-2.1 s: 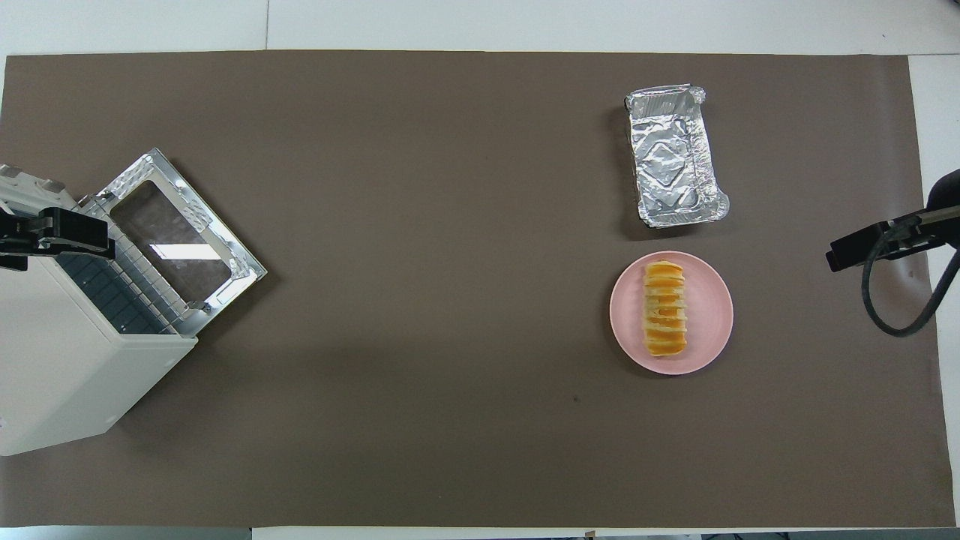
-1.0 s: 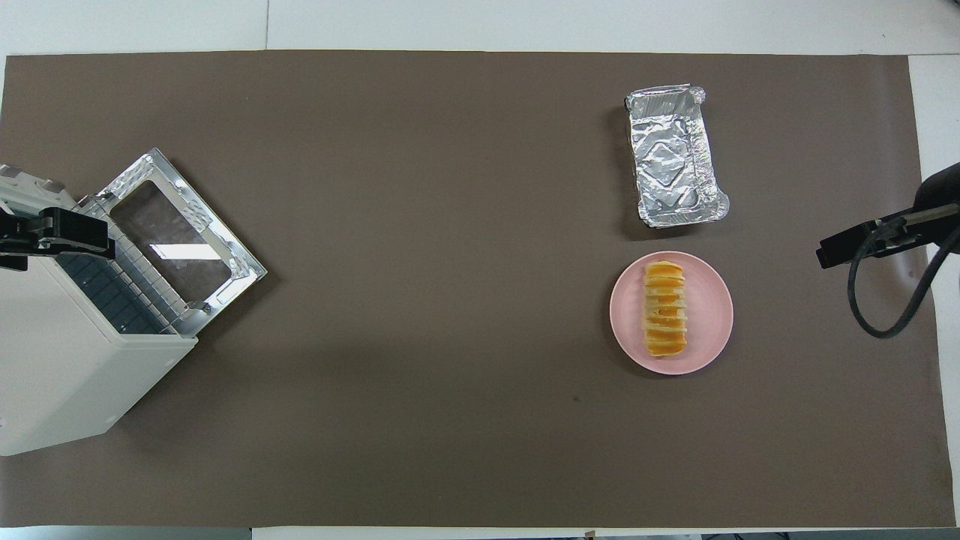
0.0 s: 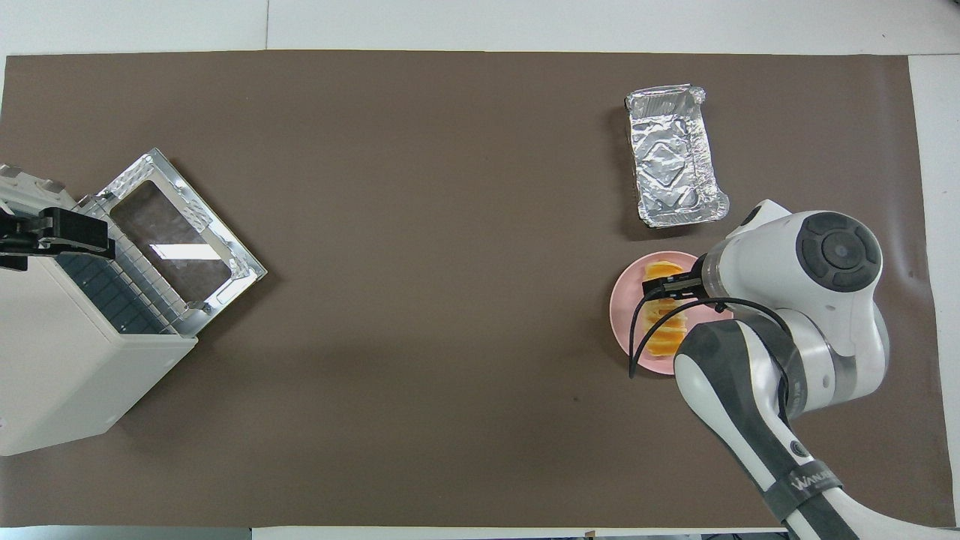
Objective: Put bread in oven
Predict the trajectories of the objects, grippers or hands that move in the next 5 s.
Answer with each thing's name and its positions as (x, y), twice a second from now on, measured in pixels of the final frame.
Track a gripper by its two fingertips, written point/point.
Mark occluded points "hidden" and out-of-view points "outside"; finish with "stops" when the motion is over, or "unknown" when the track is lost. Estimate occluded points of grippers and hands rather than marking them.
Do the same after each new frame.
golden bread loaf: (665, 309) (665, 309) (664, 308) (664, 305) (670, 289) (691, 205) (677, 169) (673, 168) stops
robot's right gripper: (714, 283)/(656, 290) (695, 277)/(641, 283) (682, 281)/(637, 287) (665, 283)/(651, 285) (675, 253)/(668, 254) (691, 176)/(684, 177) (674, 146)/(667, 147) (675, 139)/(669, 140) (688, 137)/(657, 142) (729, 135)/(677, 146) (734, 131)/(684, 144)

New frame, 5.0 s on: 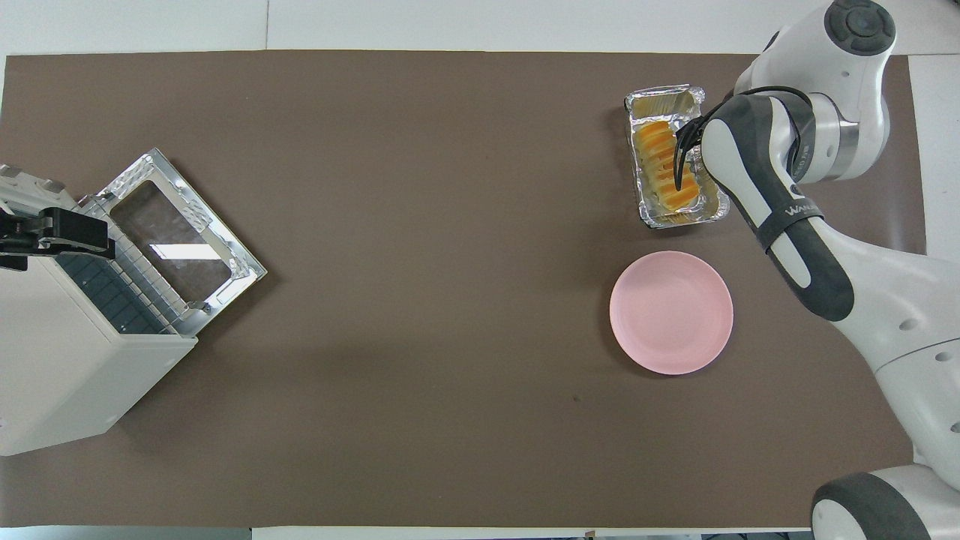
golden bread loaf: (667, 165) (668, 165) (670, 168) (661, 176) (588, 190) (481, 216) (437, 245) (438, 273) (438, 282) stops
aluminium foil tray: (675, 156) (675, 156) (676, 160) (667, 168) (591, 178) (482, 204) (438, 233) (437, 266) (437, 278) stops
robot's left gripper: (103, 247)/(20, 259) (103, 247)/(20, 259) (103, 247)/(20, 259) (103, 247)/(20, 259) (103, 247)/(20, 259) (103, 247)/(20, 259) (103, 247)/(20, 259) (103, 247)/(20, 259) (103, 247)/(20, 259) (109, 235)/(26, 245) (237, 222)/(160, 226)
robot's right gripper: (734, 131)/(684, 144) (714, 144)/(693, 150) (704, 147)/(703, 147) (704, 150)/(703, 150) (624, 164)/(622, 164) (526, 194)/(524, 194) (472, 238)/(471, 238) (475, 266)/(468, 266) (517, 257)/(468, 254) (661, 198)/(598, 194) (751, 175)/(685, 180)

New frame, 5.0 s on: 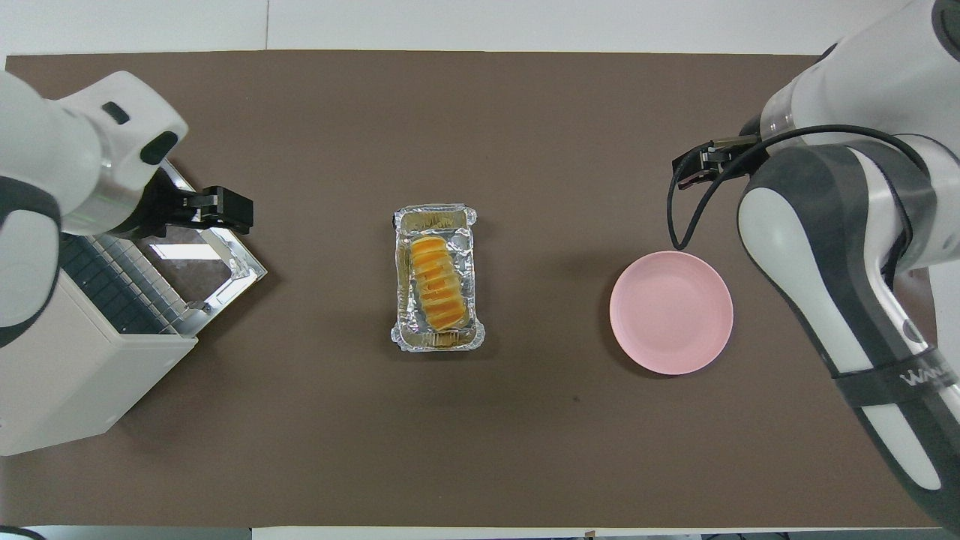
golden bread loaf: (438, 282) (438, 282) (438, 282) (438, 282) (437, 281) (408, 272) (274, 237) (135, 219) (141, 227) (136, 250) (119, 254)
aluminium foil tray: (437, 278) (437, 278) (437, 278) (437, 278) (435, 277) (404, 268) (266, 230) (125, 215) (131, 222) (129, 244) (112, 249)
robot's left gripper: (237, 222)/(160, 226) (425, 199)/(362, 205) (496, 236)/(441, 241) (501, 272)/(452, 276) (490, 282)/(470, 284) (451, 274)/(450, 274) (314, 215)/(313, 215) (160, 186)/(159, 187) (170, 203)/(169, 203) (167, 222)/(166, 223) (149, 226)/(148, 227)
robot's right gripper: (751, 175)/(685, 180) (817, 177)/(748, 188) (874, 213)/(801, 227) (910, 235)/(832, 249) (932, 234)/(852, 246) (923, 238)/(844, 250) stops

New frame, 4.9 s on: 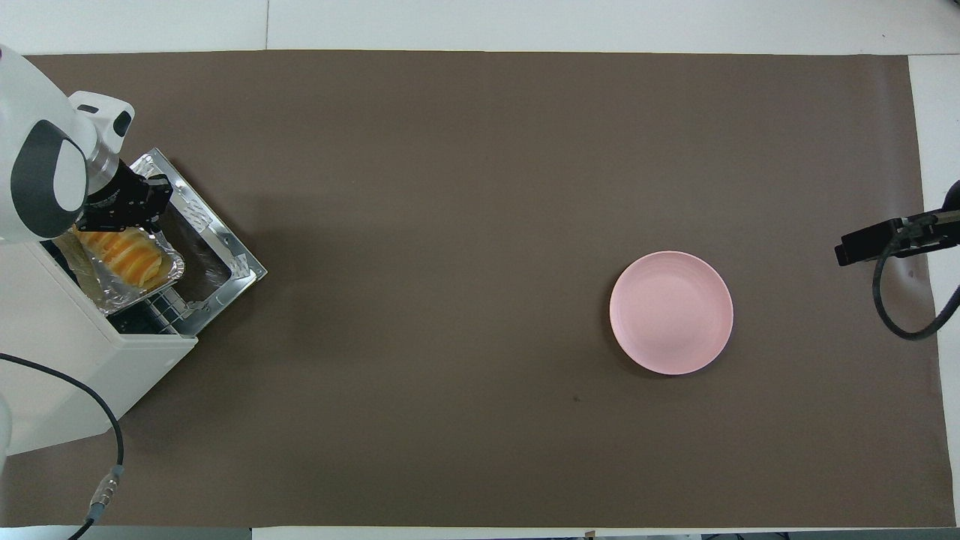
golden bread loaf: (120, 253) (109, 260) (108, 264) (114, 272) (113, 275) stops
aluminium foil tray: (114, 249) (99, 252) (98, 253) (105, 262) stops
robot's left gripper: (152, 225)/(151, 225) (133, 234)/(132, 235) (132, 236)/(131, 237) (139, 245)/(138, 245) (137, 247)/(136, 247) (133, 255)/(132, 256) (133, 258)/(132, 259) (142, 239)/(107, 260) (118, 207)/(57, 245) (58, 185)/outside outside

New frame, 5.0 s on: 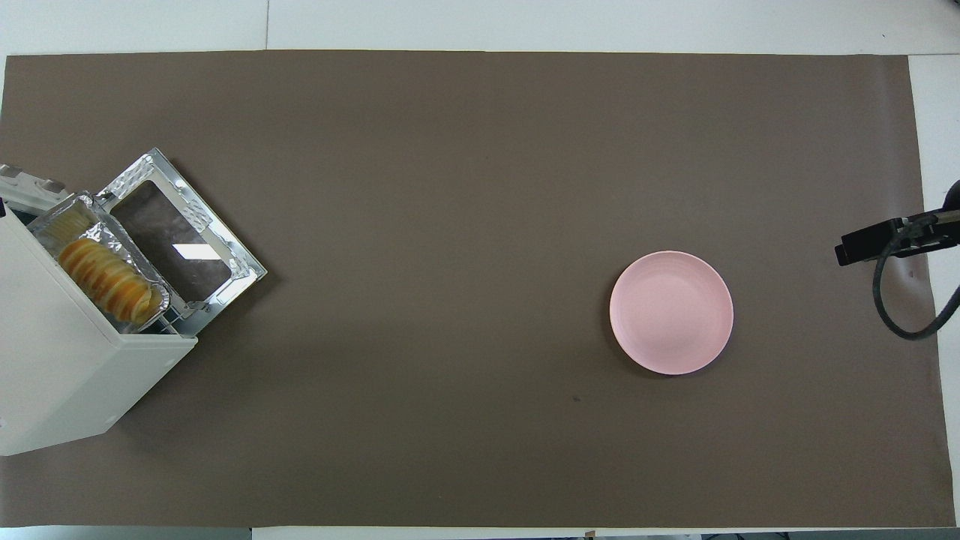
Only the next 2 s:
robot's left gripper: outside (22, 202)/outside (60, 217)/outside (59, 236)/outside (68, 244)/outside

